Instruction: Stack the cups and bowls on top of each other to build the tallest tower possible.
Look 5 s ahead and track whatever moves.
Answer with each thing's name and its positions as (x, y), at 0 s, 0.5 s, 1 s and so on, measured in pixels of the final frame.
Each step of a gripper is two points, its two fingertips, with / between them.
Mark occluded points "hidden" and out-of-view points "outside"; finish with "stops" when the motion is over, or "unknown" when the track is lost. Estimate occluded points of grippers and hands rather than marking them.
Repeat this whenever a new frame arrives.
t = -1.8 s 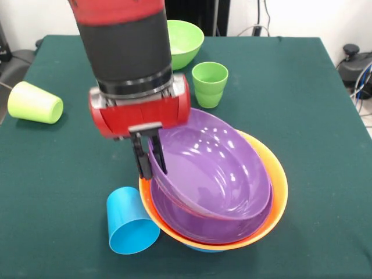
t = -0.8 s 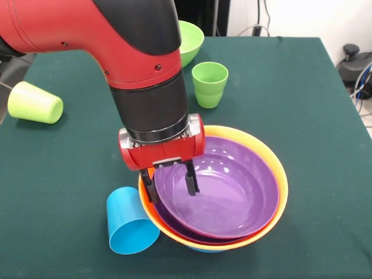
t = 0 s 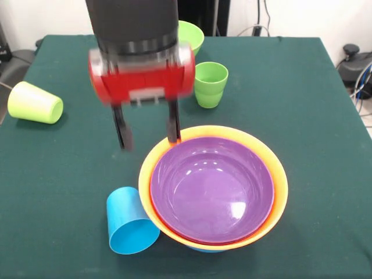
gripper: (173, 148)/(140, 153) (179, 23)/(135, 26) outside outside (172, 21)/(138, 22) (175, 34)/(146, 35) (182, 38)/(155, 38) (195, 58)/(169, 58) (197, 68)/(172, 68) (195, 45)/(170, 44) outside

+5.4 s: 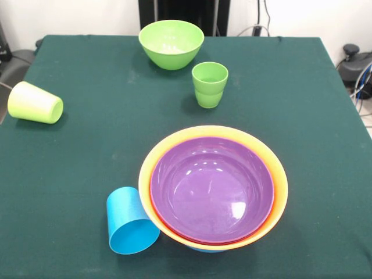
gripper: outside outside outside (184, 7)/(161, 6) (181, 29)/(159, 28) (166, 47)/(146, 46) (162, 63)/(144, 63) (169, 61)/(152, 61) (172, 47)/(153, 49) (134, 15)/(114, 16) (113, 2)/(94, 3)

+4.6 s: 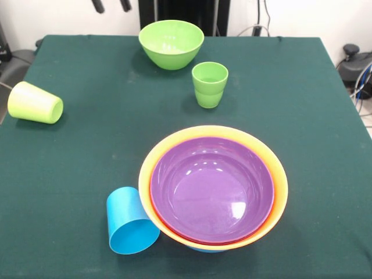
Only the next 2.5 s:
gripper: (124, 9)/(104, 10) (113, 1)/(94, 2) outside outside outside outside

